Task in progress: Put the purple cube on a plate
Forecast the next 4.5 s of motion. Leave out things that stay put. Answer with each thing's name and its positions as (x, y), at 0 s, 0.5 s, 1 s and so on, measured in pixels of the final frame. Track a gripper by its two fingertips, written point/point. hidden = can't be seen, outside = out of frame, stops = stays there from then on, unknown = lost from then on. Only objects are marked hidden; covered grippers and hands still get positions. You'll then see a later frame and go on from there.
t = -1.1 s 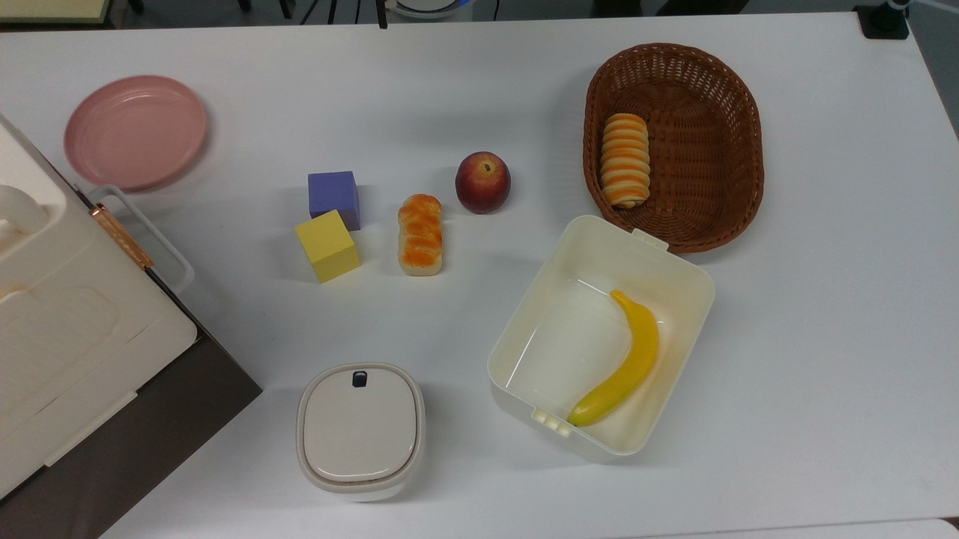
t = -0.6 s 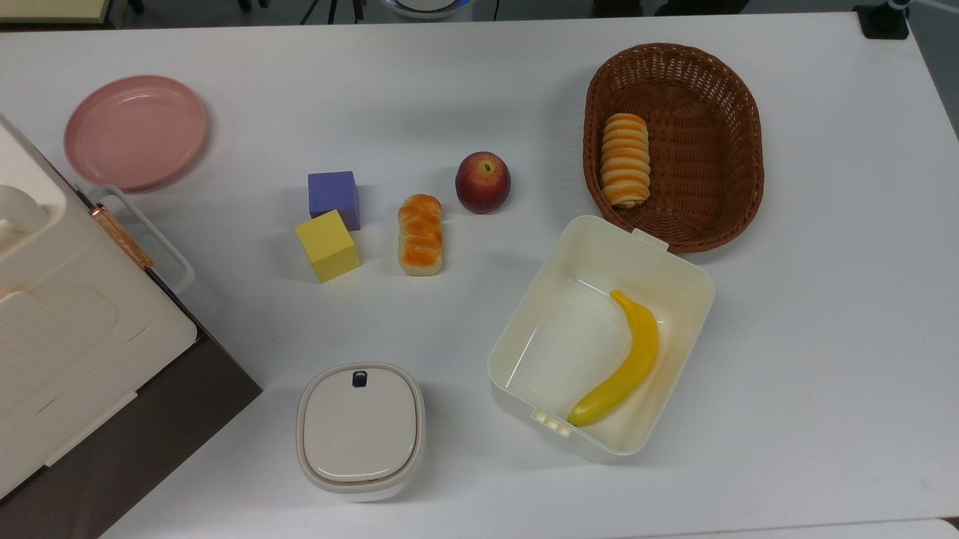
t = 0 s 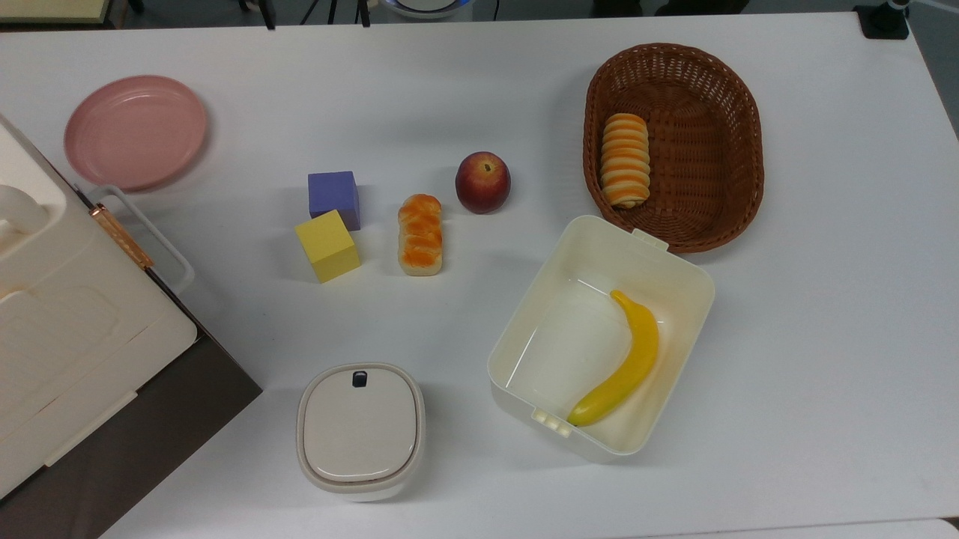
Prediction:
purple cube: (334, 201) (334, 201) (334, 201) (332, 201) (309, 192) (222, 143) (137, 108) stops
gripper: (277, 21)/(362, 20) (284, 118)/(359, 112) (295, 177)/(361, 170) (299, 198)/(359, 191) (294, 196)/(332, 192) (186, 124)/(227, 120) (113, 94)/(152, 93) (80, 95)/(145, 95) (144, 114)/(214, 123) (301, 143)/(377, 153)

